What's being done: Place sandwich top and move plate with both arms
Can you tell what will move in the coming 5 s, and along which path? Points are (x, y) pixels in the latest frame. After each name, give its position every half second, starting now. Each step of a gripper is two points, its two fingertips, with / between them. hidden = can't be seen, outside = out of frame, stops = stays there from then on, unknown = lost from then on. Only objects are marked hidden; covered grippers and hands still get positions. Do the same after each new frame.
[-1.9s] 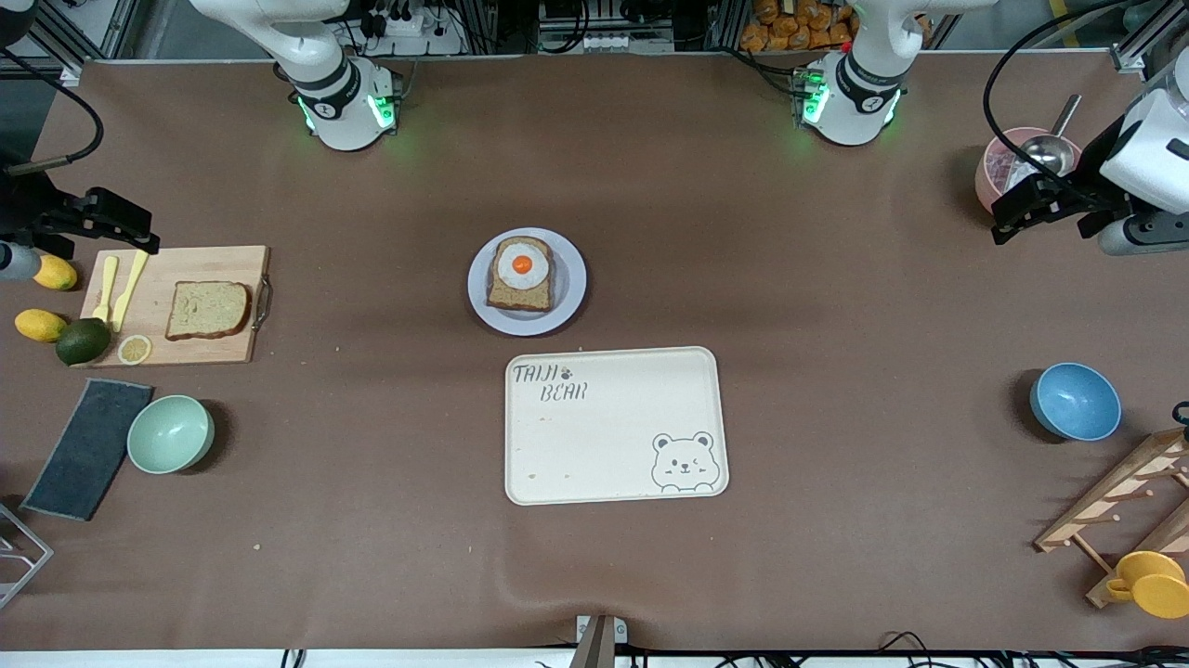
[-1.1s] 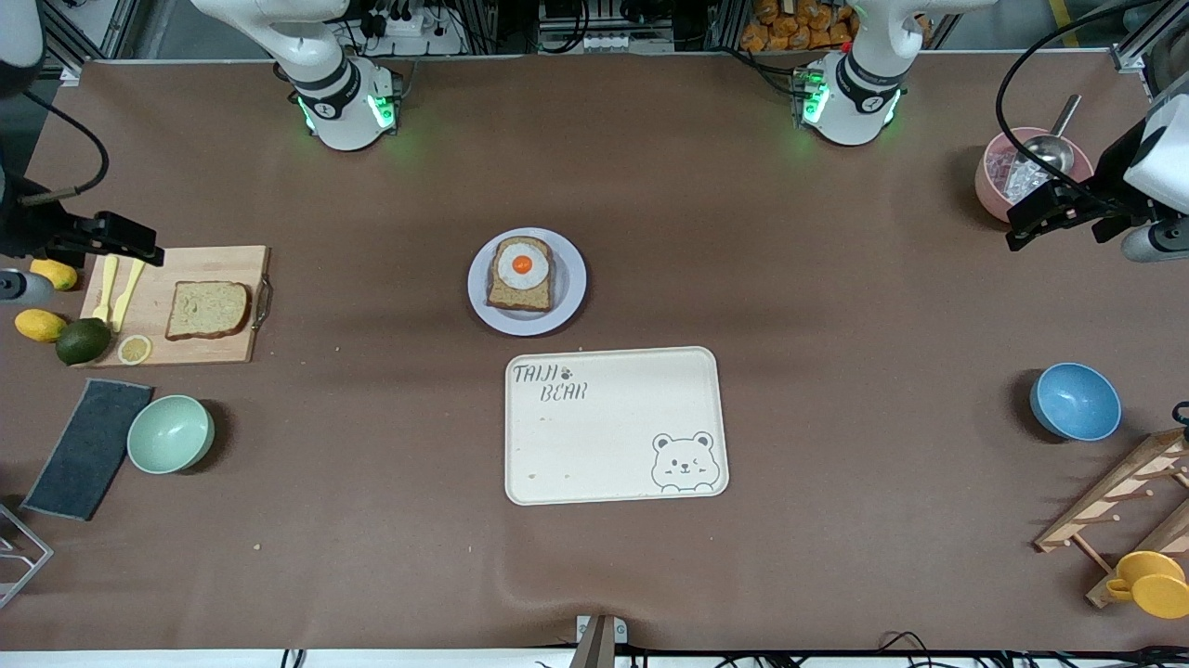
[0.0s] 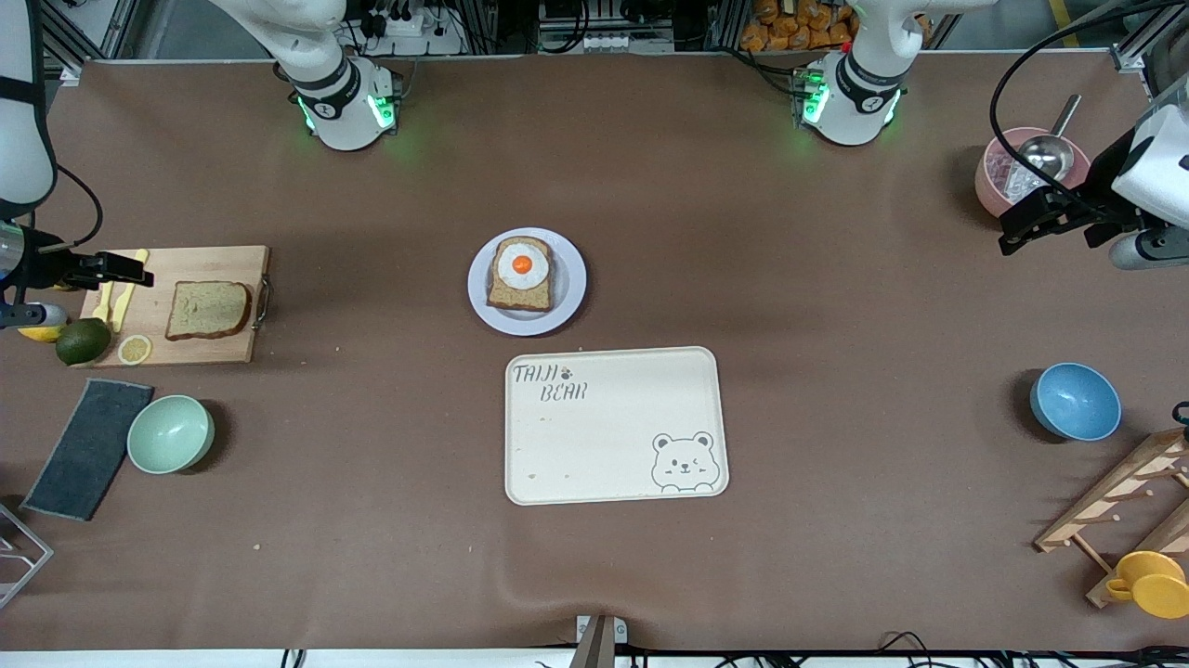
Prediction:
plain bread slice: (208, 310) (208, 310) (208, 310) (208, 310) (208, 309) (209, 308) (217, 306) (265, 304) (365, 297) (443, 289) (484, 279)
robot's left gripper: (1005, 249)/(1084, 241) (1010, 249)/(1089, 241) (1006, 262)/(1083, 254) (1009, 269)/(1086, 261) (1022, 270)/(1100, 260) (1023, 272)/(1100, 262) (1028, 275)/(1104, 264) (1028, 276)/(1104, 265) (1027, 276)/(1103, 265) (1028, 274)/(1104, 263) (1040, 260)/(1115, 250)
robot's right gripper: (100, 284)/(150, 280) (126, 295)/(163, 289) (154, 308)/(185, 302) (168, 312)/(189, 307) (176, 312)/(187, 310) (179, 309)/(182, 309) (183, 309)/(185, 308) (233, 307)/(235, 306) (341, 306)/(343, 305) (413, 291)/(416, 290) (461, 284)/(464, 282)

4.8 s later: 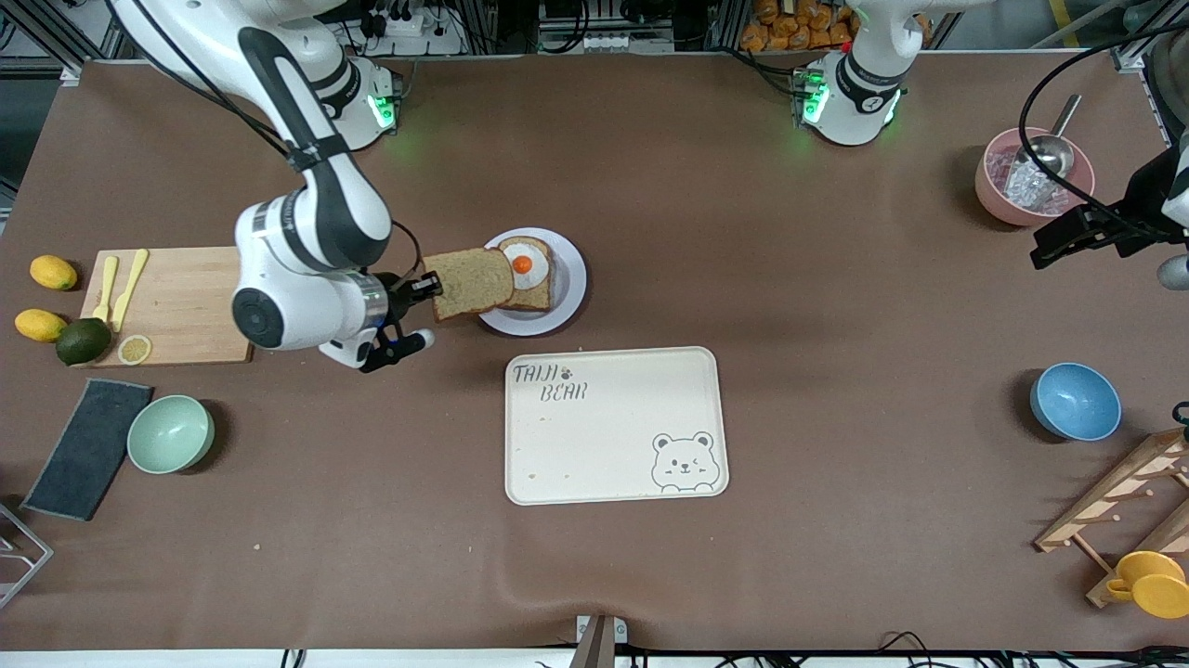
plain bread slice: (468, 282) (503, 275) (515, 272) stops
robot's left gripper: (1038, 262)/(1115, 251) (1028, 263)/(1102, 255) (995, 278)/(1065, 272) (966, 277)/(1035, 276) (856, 294)/(916, 301) (758, 294)/(808, 303) (690, 284)/(730, 286) (635, 272)/(670, 274) (623, 273)/(650, 279) (607, 272)/(628, 281) (593, 269)/(609, 281)
robot's right gripper: (437, 289)/(439, 287) (477, 276)/(480, 275) (485, 274)/(490, 272) (476, 273)/(508, 266) (421, 296)/(465, 290) (297, 345)/(344, 337) (211, 363)/(260, 346) (164, 313)/(223, 308) (110, 279)/(179, 278) (116, 261)/(184, 261) (99, 251)/(168, 256)

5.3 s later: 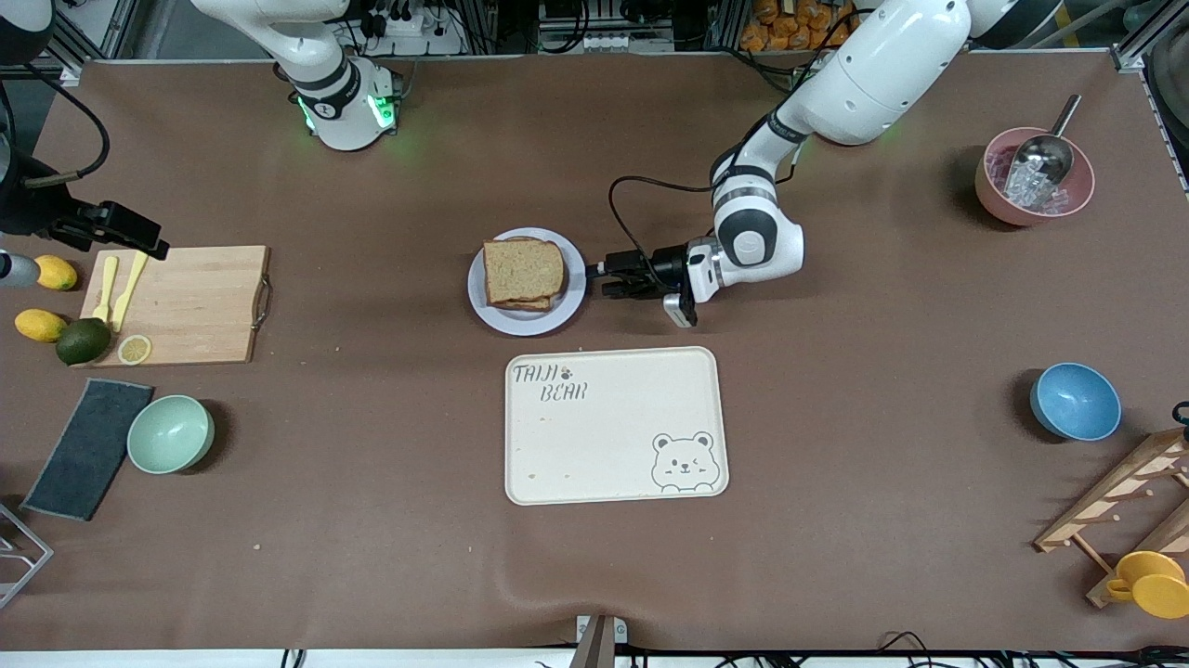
robot's left gripper: (586, 274)/(602, 289) (584, 276)/(597, 293) (578, 279)/(590, 294) (574, 279)/(586, 294) (572, 283)/(581, 296) (567, 280)/(575, 291) (566, 280)/(573, 290) (565, 279)/(569, 286) (565, 282)/(567, 284) (564, 286)/(565, 287) (554, 284)/(555, 285)

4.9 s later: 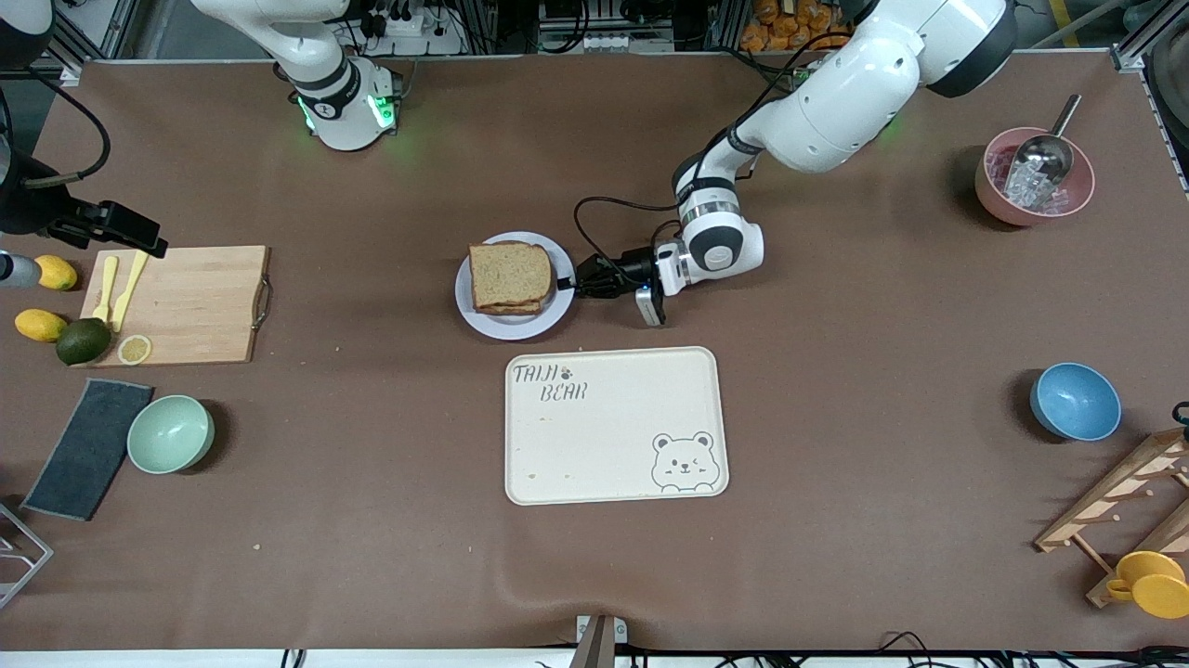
plain bread slice: (509, 275) (497, 271) (523, 308) (570, 353) (611, 377) (633, 389) (645, 394) (654, 399) (654, 399) (657, 398) (677, 398)
round white plate: (515, 286) (503, 284) (528, 321) (576, 364) (615, 385) (639, 394) (650, 399) (658, 403) (658, 403) (660, 403) (679, 404)
bread slice with fried egg: (509, 280) (497, 276) (523, 315) (570, 359) (611, 379) (633, 389) (644, 393) (652, 397) (652, 397) (655, 397) (675, 398)
robot's left gripper: (558, 286)/(558, 287) (546, 283)/(546, 284) (567, 316)/(568, 317) (625, 357)/(626, 358) (669, 378)/(669, 379) (685, 383)/(685, 384) (695, 387)/(695, 388) (703, 392)/(703, 392) (704, 393)/(704, 393) (708, 392)/(709, 394) (725, 393)/(727, 395)

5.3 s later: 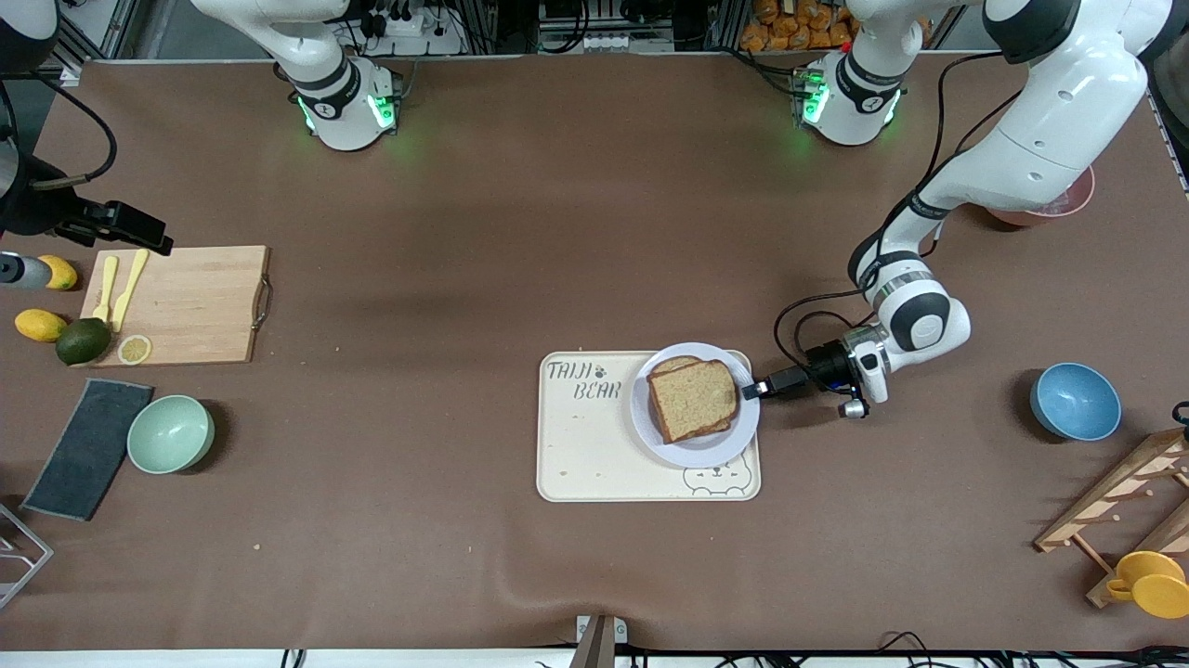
robot's left gripper: (744, 397)/(746, 399) (756, 400)/(759, 402) (801, 420)/(810, 421) (827, 445)/(851, 447) (850, 432)/(900, 444) (935, 364)/(1006, 381) (1084, 312)/(1174, 318) (1102, 280)/outside (1087, 259)/(1180, 260) (1060, 250)/(1149, 246) (1061, 251)/(1148, 246)

